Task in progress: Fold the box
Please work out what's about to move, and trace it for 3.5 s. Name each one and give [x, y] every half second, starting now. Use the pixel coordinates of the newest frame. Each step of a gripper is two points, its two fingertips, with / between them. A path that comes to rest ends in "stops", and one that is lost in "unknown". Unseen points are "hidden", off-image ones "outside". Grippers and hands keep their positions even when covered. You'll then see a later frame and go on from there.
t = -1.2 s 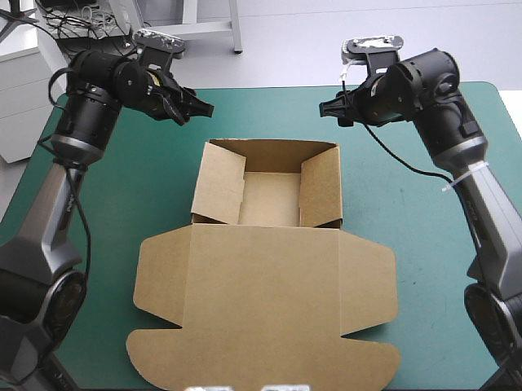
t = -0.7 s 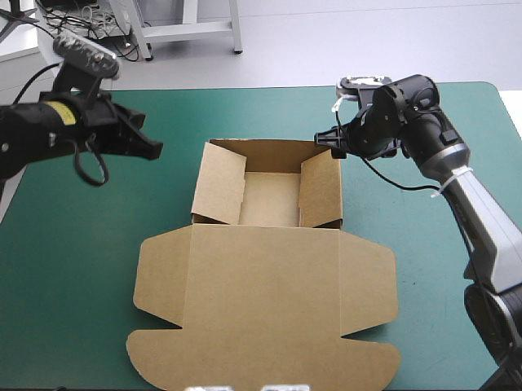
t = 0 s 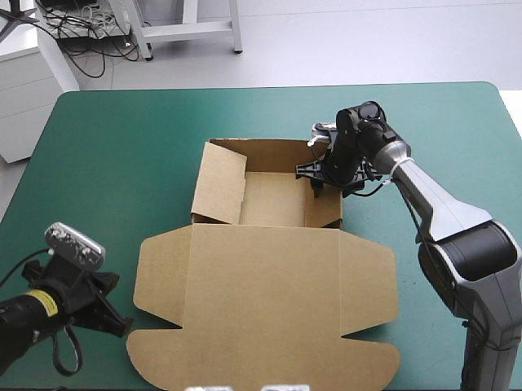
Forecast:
open brown cardboard box: [266, 270] [273, 273] [375, 240] [443, 222] [446, 227] stops
left gripper: [118, 277]/[106, 306] [114, 318]/[100, 345] [105, 319]/[92, 346] [99, 319]/[86, 346] [99, 319]/[86, 347] [102, 321]/[87, 349] [110, 327]/[90, 353] [115, 331]/[94, 356]
right gripper: [316, 196]/[347, 195] [329, 197]/[336, 195] outside outside outside outside [468, 306]/[468, 327] [453, 340]/[457, 358]

